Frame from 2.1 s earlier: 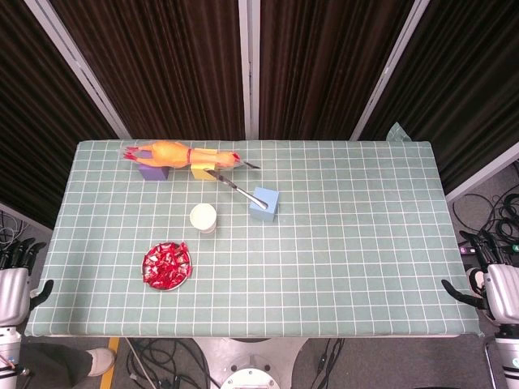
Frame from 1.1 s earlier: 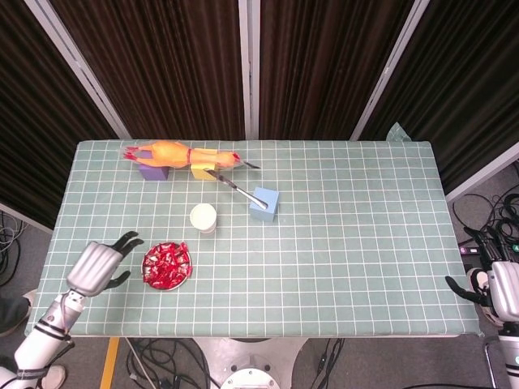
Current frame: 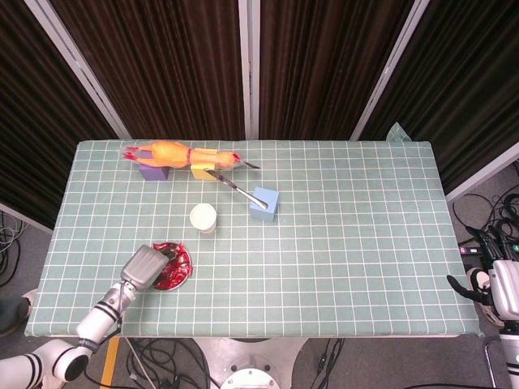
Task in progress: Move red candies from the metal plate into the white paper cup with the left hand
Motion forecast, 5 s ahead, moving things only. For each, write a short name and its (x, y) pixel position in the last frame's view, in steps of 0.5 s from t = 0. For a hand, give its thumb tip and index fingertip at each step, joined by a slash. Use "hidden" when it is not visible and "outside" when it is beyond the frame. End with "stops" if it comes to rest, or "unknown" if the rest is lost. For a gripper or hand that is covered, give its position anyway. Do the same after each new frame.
red wrapped candy: (171, 263) (172, 261) (186, 239) (201, 218) (203, 215) hidden (206, 220) stops
left hand: (162, 277)/(174, 255) (166, 269)/(174, 254) (179, 247)/(190, 227) (195, 224)/(205, 206) (200, 220)/(211, 205) (202, 224)/(215, 203) (180, 242)/(195, 215) (152, 270)/(166, 241) (158, 272)/(166, 250) (160, 270)/(164, 253) (157, 268)/(162, 255)
right hand: (448, 276)/(466, 227) (449, 277)/(468, 228) (451, 277)/(470, 228) (453, 277)/(473, 228) (456, 277)/(477, 229) (456, 277)/(478, 228) (452, 275)/(472, 226) stops

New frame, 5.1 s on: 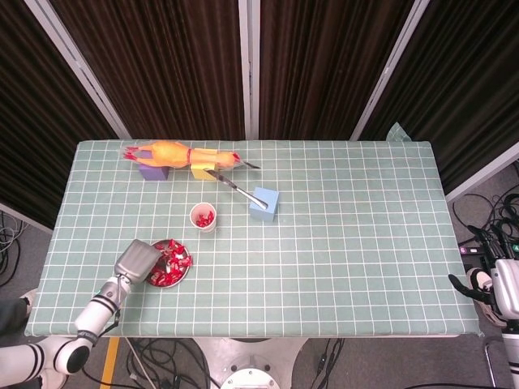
left hand: (157, 267)/(162, 255) (168, 254)/(177, 238) (196, 226)/(208, 207) (200, 221)/(211, 202) (199, 222)/(213, 199) (184, 224)/(199, 197) (165, 262)/(180, 235) (164, 271)/(176, 247) (164, 268)/(173, 251) (166, 264)/(173, 253) (173, 248)/(182, 231)

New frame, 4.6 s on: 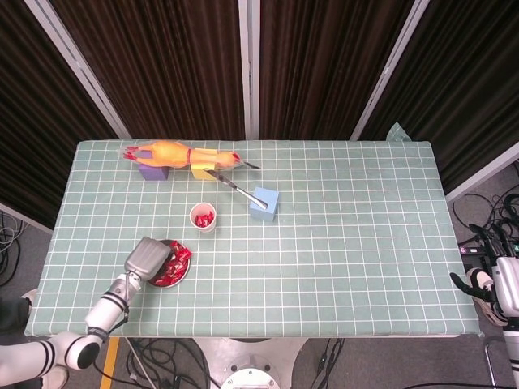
red wrapped candy: (157, 276) (157, 276) (157, 276) (157, 276) (157, 276) (157, 276) (158, 273) (160, 270) (162, 267) (163, 266) (168, 256)
red wrapped candy: hidden (150, 266) hidden hidden hidden hidden hidden hidden (142, 246) stops
left hand: (166, 263)/(173, 253) (175, 245)/(185, 226) (199, 223)/(211, 202) (200, 223)/(213, 202) (165, 260)/(180, 233) (151, 278)/(164, 250) (152, 277)/(162, 257) (156, 273)/(164, 257) (158, 271)/(165, 256) (157, 271)/(164, 256) (159, 261)/(167, 245)

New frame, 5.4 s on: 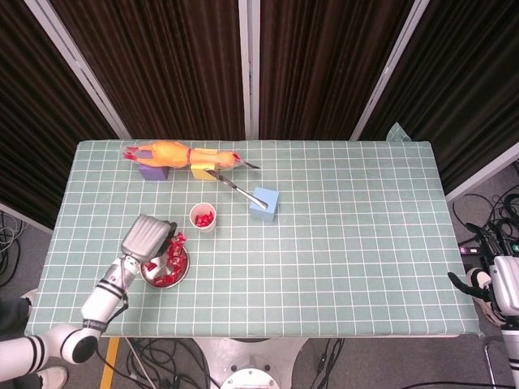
red wrapped candy: (178, 240) (203, 215) (199, 217) stops
red wrapped candy: hidden hidden (142, 246) hidden (142, 246) hidden hidden hidden (154, 231) (184, 214) (200, 212)
left hand: (169, 244)/(176, 225) (195, 220)/(205, 201) (195, 221)/(208, 198) (174, 230)/(184, 206) (143, 247)/(153, 226) (142, 251)/(151, 235) (142, 251)/(149, 235) (141, 248)/(146, 232) (155, 234)/(160, 217) (184, 217)/(190, 199) (196, 215)/(204, 195)
right hand: (449, 273)/(467, 224) (456, 274)/(476, 225) (458, 275)/(478, 226) (454, 274)/(474, 225) (451, 273)/(470, 224) (451, 274)/(470, 224) (450, 274)/(469, 224) (450, 274)/(470, 224) (451, 274)/(470, 224) (452, 274)/(471, 225) (455, 274)/(474, 225)

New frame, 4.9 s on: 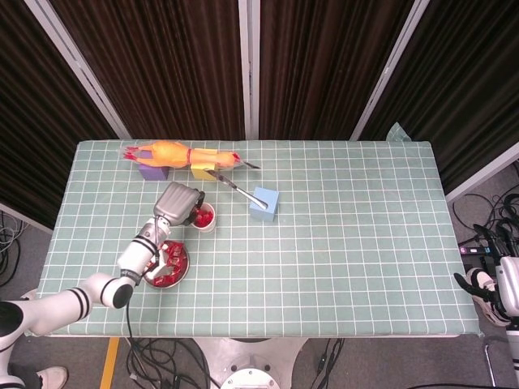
red wrapped candy: (148, 263) (148, 263) (148, 263) hidden hidden hidden hidden hidden (204, 216) stops
left hand: (195, 215)/(203, 195) (197, 217)/(209, 195) (162, 247)/(172, 228) (159, 266)/(168, 247) (157, 270)/(164, 251) (153, 270)/(161, 252) (157, 261)/(164, 246) (180, 241)/(189, 224) (200, 223)/(212, 204) (190, 218)/(201, 196) (173, 215)/(183, 189)
right hand: (455, 274)/(474, 225) (453, 273)/(473, 224) (446, 272)/(464, 223) (447, 273)/(465, 224) (447, 273)/(465, 224) (448, 274)/(465, 224) (448, 274)/(467, 224) (450, 274)/(470, 225) stops

